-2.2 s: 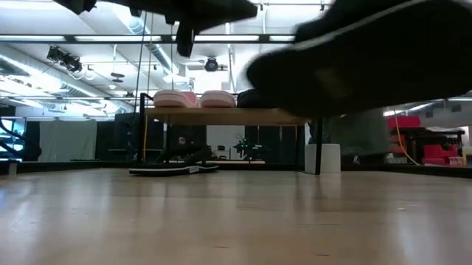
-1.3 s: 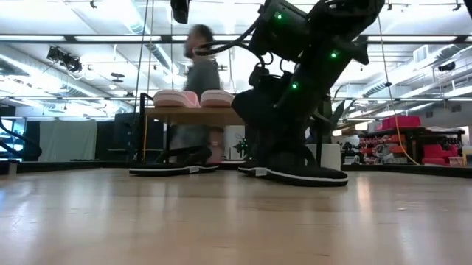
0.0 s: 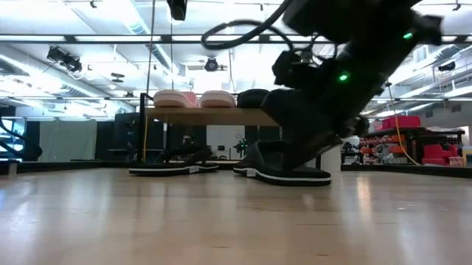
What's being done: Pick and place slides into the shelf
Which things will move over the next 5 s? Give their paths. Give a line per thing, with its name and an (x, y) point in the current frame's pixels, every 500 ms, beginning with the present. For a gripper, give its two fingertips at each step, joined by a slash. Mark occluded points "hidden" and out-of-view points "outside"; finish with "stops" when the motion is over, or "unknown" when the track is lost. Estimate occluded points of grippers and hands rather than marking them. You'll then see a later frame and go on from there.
black flip-flop with white stripe: (280, 166) (256, 164) (257, 165) (257, 165) (251, 165) (244, 164) (238, 163) stops
robot's left gripper: outside outside outside outside outside outside outside outside outside outside (116, 5)/(115, 3)
robot's right gripper: (284, 169)/(285, 169) (245, 165)/(245, 165) (243, 163)/(243, 163) (251, 158)/(252, 158) (245, 166)/(245, 166) (240, 173)/(240, 173) (227, 172)/(227, 172) (227, 134)/(227, 134) outside outside outside

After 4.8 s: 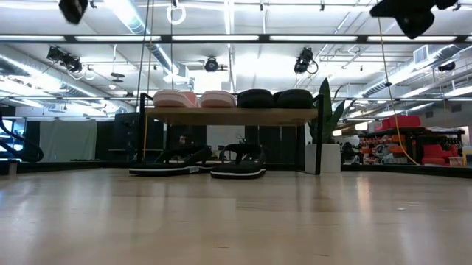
robot's left gripper: outside (103, 10)/(101, 6) (90, 0)/outside (90, 17)/(87, 13) (90, 40)/(88, 37) stops
robot's right gripper: (372, 13)/(372, 14) outside outside outside (421, 1)/(419, 3) stops

